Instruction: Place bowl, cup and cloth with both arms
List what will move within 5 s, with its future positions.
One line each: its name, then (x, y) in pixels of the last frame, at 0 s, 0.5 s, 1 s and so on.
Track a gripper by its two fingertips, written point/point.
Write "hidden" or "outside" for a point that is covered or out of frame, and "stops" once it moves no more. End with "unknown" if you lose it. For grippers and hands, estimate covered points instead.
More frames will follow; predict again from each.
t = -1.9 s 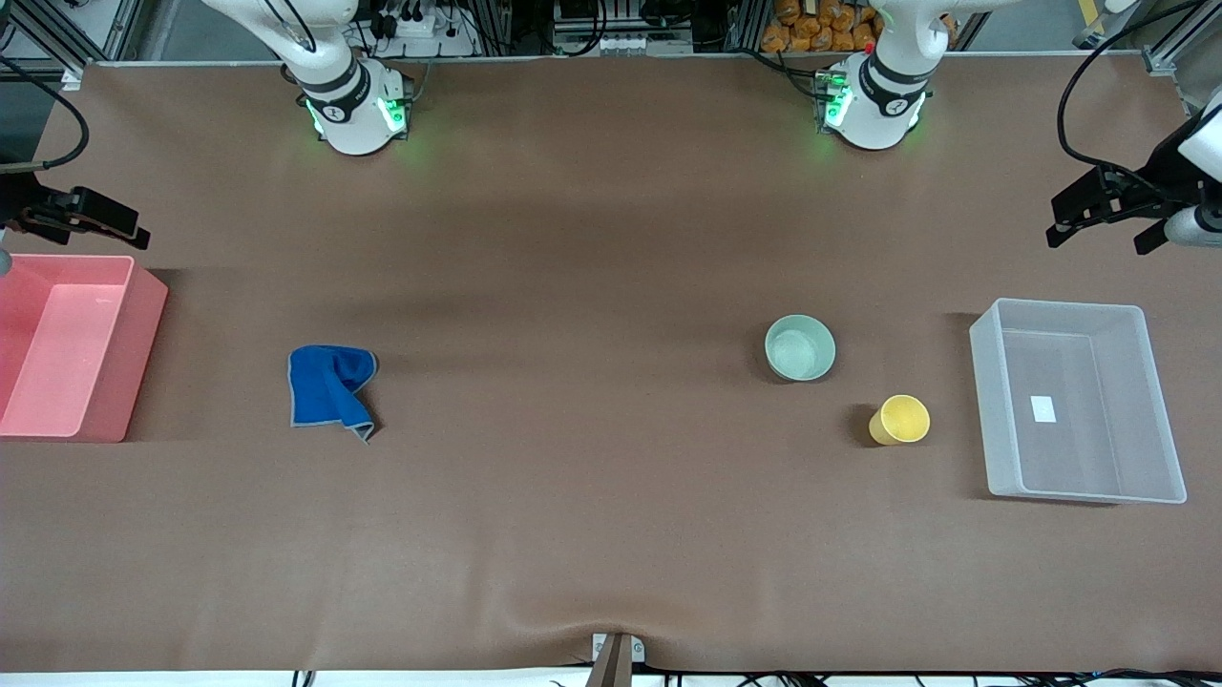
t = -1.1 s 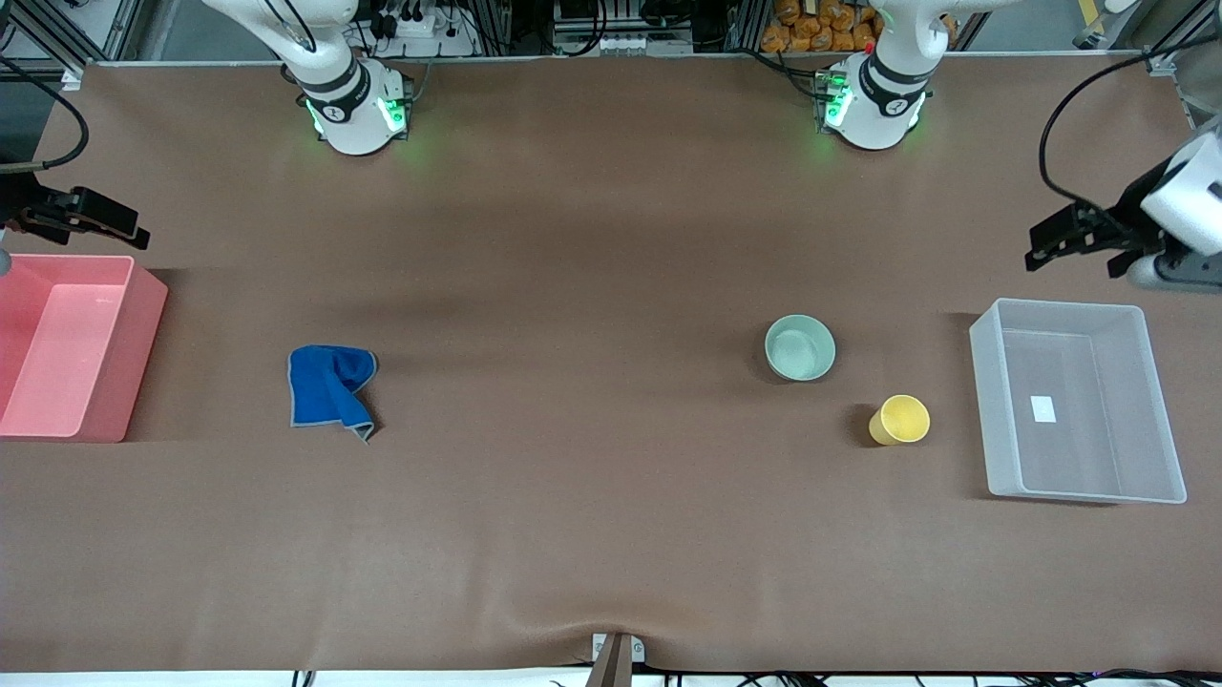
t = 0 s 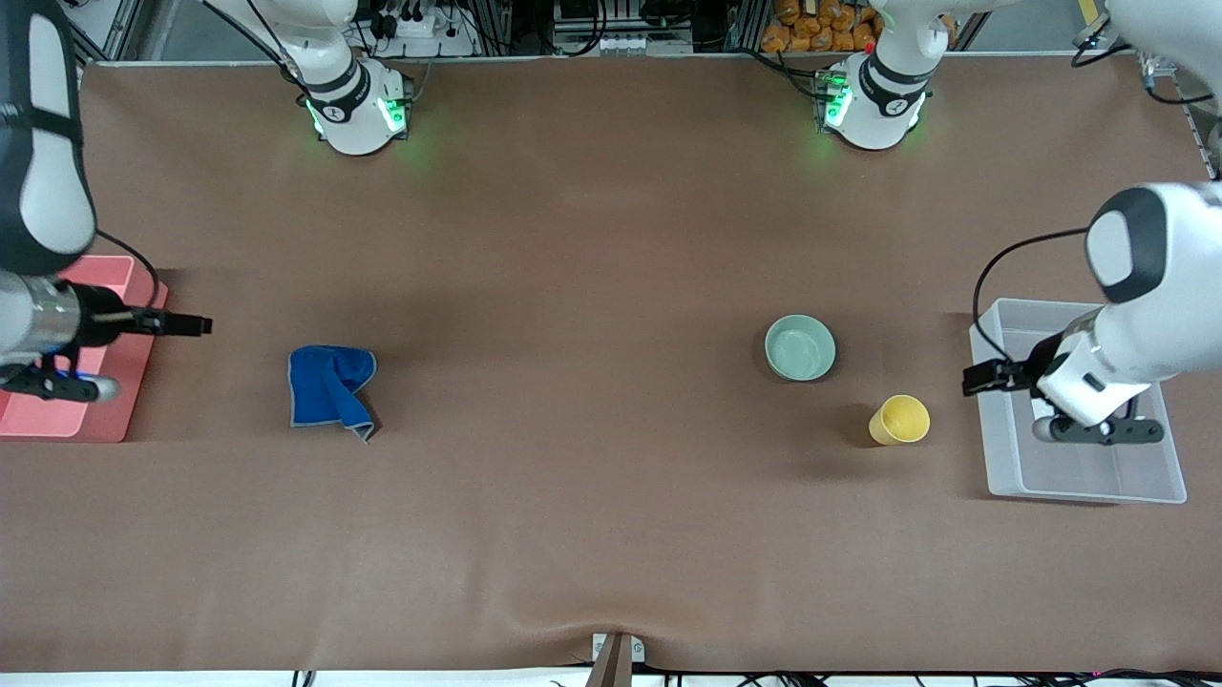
blue cloth: (332, 387) (332, 387) (332, 387) (332, 387) (332, 387) (332, 387) (332, 389) (330, 391) (324, 395) (301, 395) (163, 366)
yellow cup: (899, 420) (899, 420) (899, 420) (908, 422) (937, 429) (1005, 428) (1040, 426) (1056, 429) (1050, 437) stops
robot's left gripper: (967, 391)/(1028, 393) (939, 418)/(994, 416) (914, 432)/(965, 426) (902, 428)/(924, 425) (927, 436)/(929, 435) (1023, 428)/(1025, 428) (1096, 413)/(1098, 413) (1072, 433)/(1073, 433) (1063, 445)/(1065, 445) (1053, 447)/(1062, 447) (1056, 448)/(1084, 449)
robot's right gripper: (153, 320)/(209, 327) (175, 353)/(228, 351) (226, 379)/(277, 371) (251, 383)/(302, 372) (274, 381)/(322, 371) (290, 374)/(338, 364) (305, 373)/(350, 363) (330, 371)/(342, 368) (331, 372)/(332, 372) (275, 392)/(276, 391) (130, 363)/(131, 363)

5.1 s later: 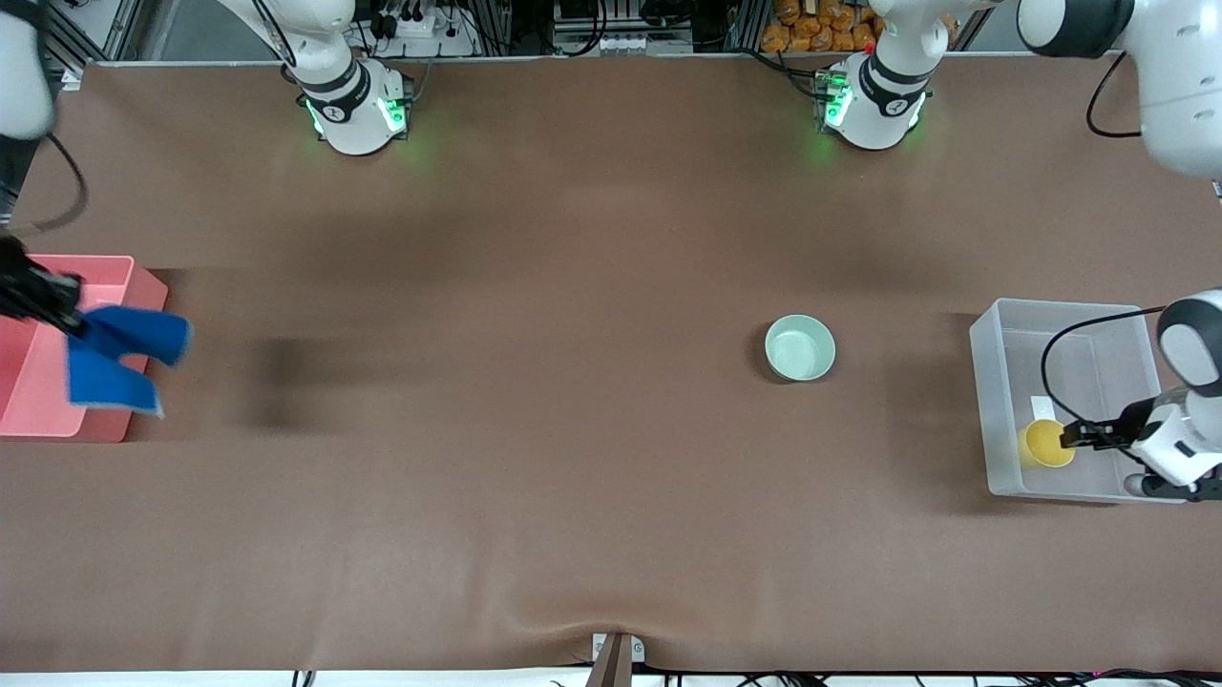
blue cloth: (122, 357) (54, 298) (21, 269) (21, 267) (17, 290) (15, 315) (15, 337) (16, 359) (41, 364) (52, 366) (52, 366)
pale green bowl: (800, 347) (800, 347) (800, 347) (800, 347) (800, 347) (844, 355) (904, 366) (965, 376) (1048, 364) (1073, 367) (1051, 374)
robot's left gripper: (1064, 443)/(1094, 444) (1048, 418)/(1091, 417) (913, 393)/(952, 390) (838, 366)/(874, 362) (819, 346)/(852, 343) (824, 342)/(832, 341) (849, 358)/(851, 357) (1008, 370)/(1009, 370) (1115, 353)/(1116, 353) (1111, 370)/(1112, 370) (1081, 376)/(1083, 376)
robot's right gripper: (79, 331)/(81, 331) outside outside outside outside outside outside outside outside outside outside

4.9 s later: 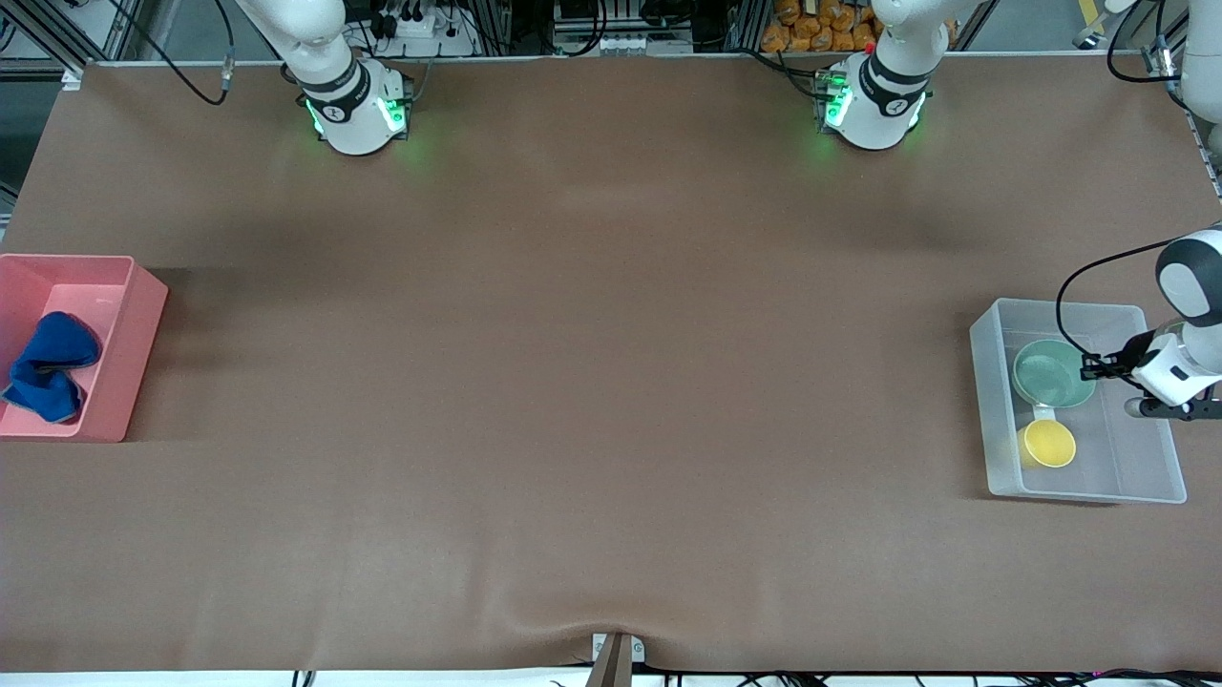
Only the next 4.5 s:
robot's left gripper: (1085, 375)/(1086, 376) (1073, 378)/(1091, 380) (1079, 391)/(1136, 398) (1080, 399)/(1145, 404) (1035, 389)/(1102, 386) (1061, 329)/(1134, 326) (1058, 274)/(1135, 274) (1076, 303)/(1156, 302) (1087, 293)/(1169, 292) (1088, 279)/(1171, 278)
robot's right gripper: outside outside (48, 221)/(122, 233) (44, 233)/(122, 232) (38, 230)/(117, 227) stops

